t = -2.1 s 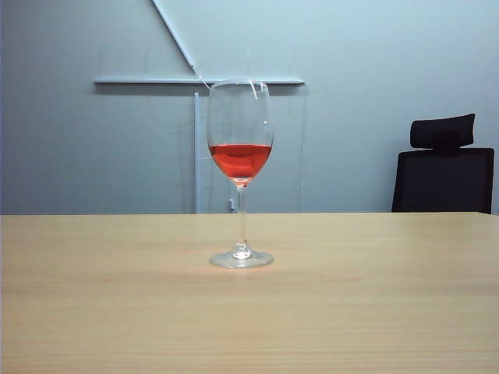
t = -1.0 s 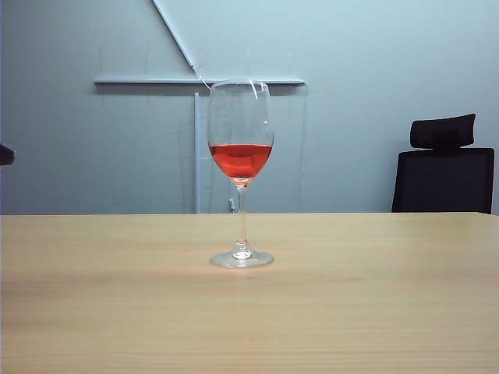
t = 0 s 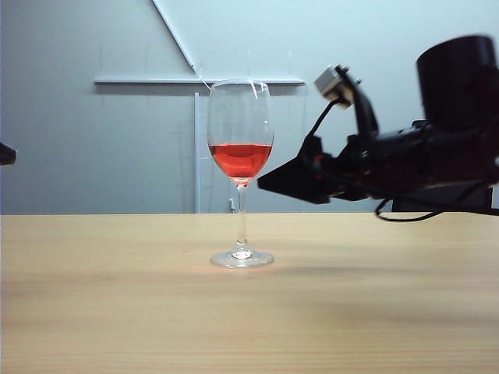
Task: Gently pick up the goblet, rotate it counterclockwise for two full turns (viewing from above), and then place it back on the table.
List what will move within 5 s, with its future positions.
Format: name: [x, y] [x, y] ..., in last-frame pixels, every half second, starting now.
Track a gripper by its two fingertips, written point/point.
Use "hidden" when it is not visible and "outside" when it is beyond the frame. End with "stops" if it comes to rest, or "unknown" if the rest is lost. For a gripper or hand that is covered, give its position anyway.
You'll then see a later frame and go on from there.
goblet with red liquid: [241, 172] [241, 172] [237, 172] [235, 172] [236, 172] [237, 168] [242, 157] [255, 129] [247, 126] [240, 123] [240, 60]
robot's left gripper: [12, 158]/[12, 158] [12, 158]/[12, 158] [12, 158]/[12, 158] [12, 158]/[12, 158] [12, 158]/[12, 158] [12, 158]/[12, 158] [12, 158]/[12, 158] [9, 139]/[9, 139] [7, 127]/[7, 127] stops
robot's right gripper: [260, 184]/[290, 185] [220, 202]/[248, 200] [211, 198]/[235, 196] [217, 198]/[230, 198] [221, 198]/[226, 198] [222, 198]/[225, 198] [226, 180]/[228, 181] [242, 147]/[245, 149] [258, 160]/[261, 162] [257, 148]/[260, 149] [232, 98]/[236, 99]

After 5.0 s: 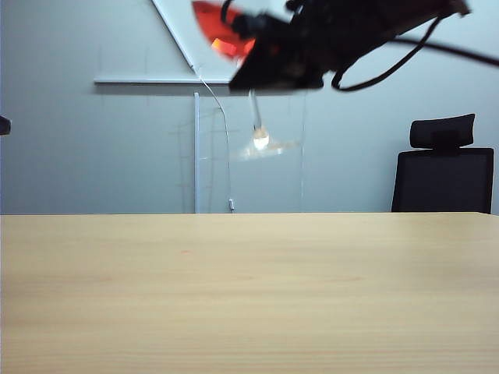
goblet with red liquid: [240, 53] [287, 42] [305, 116] [271, 136] [251, 157] [220, 75] [249, 69] [278, 89] [285, 114] [252, 145] [246, 158]
robot's right gripper: [234, 86]/[237, 86] [283, 47]/[286, 50] [289, 140]/[293, 142] [255, 163]/[259, 164] [249, 188]/[252, 188] [207, 107]/[210, 108] [253, 63]/[256, 65] [306, 121]/[310, 123] [261, 144]/[264, 145] [238, 175]/[241, 175] [233, 186]/[236, 186]

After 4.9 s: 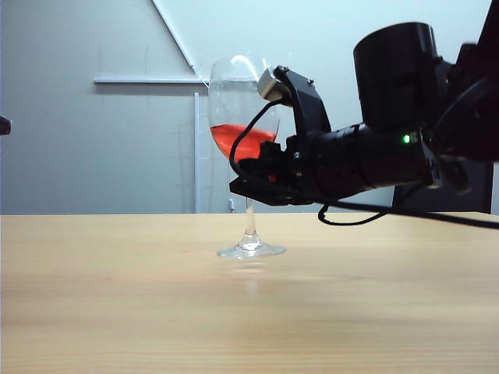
goblet with red liquid: [246, 155] [245, 163] [246, 164] [247, 170] stops
robot's left gripper: [7, 128]/[7, 128] [7, 128]/[7, 128] [7, 128]/[7, 128] [7, 128]/[7, 128] [7, 128]/[7, 128] [7, 128]/[7, 128] [7, 128]/[7, 128] outside outside stops
robot's right gripper: [234, 185]/[237, 185] [232, 190]/[235, 190] [233, 190]/[236, 190] [232, 198]/[236, 198] [234, 197]/[238, 196] [231, 195]/[244, 194] [239, 216]/[272, 213] [313, 130]/[346, 134] [428, 22]/[428, 22] [485, 4]/[485, 4] [494, 12]/[494, 12]

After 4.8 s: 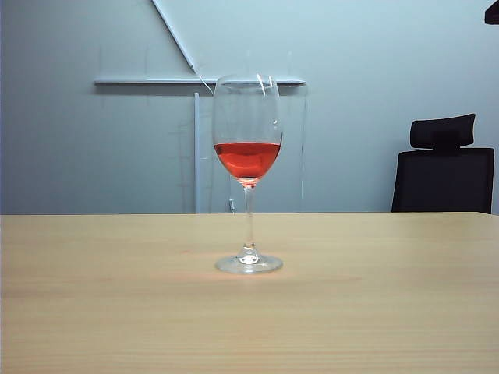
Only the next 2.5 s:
robot's right gripper: [494, 12]/[494, 12] outside outside outside outside outside

